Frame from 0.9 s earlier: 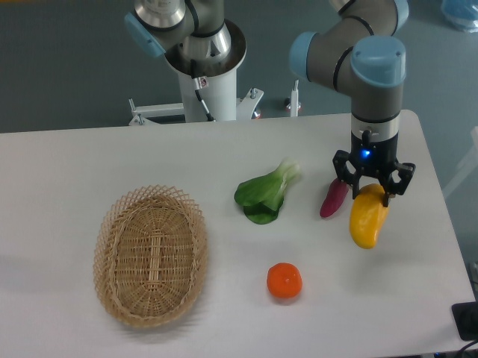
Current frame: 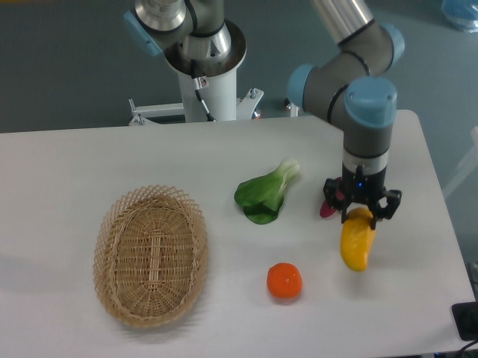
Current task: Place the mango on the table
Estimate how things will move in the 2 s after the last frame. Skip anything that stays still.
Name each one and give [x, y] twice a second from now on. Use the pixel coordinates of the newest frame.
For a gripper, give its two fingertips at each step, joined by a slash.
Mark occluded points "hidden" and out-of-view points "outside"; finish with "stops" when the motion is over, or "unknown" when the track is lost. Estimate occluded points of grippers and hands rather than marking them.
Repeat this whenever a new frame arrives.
yellow mango: [357, 239] [345, 255] [341, 261] stops
gripper: [371, 226]/[348, 222] [359, 245]/[335, 241] [358, 248]/[329, 242] [372, 247]/[330, 239] [378, 244]/[335, 236]

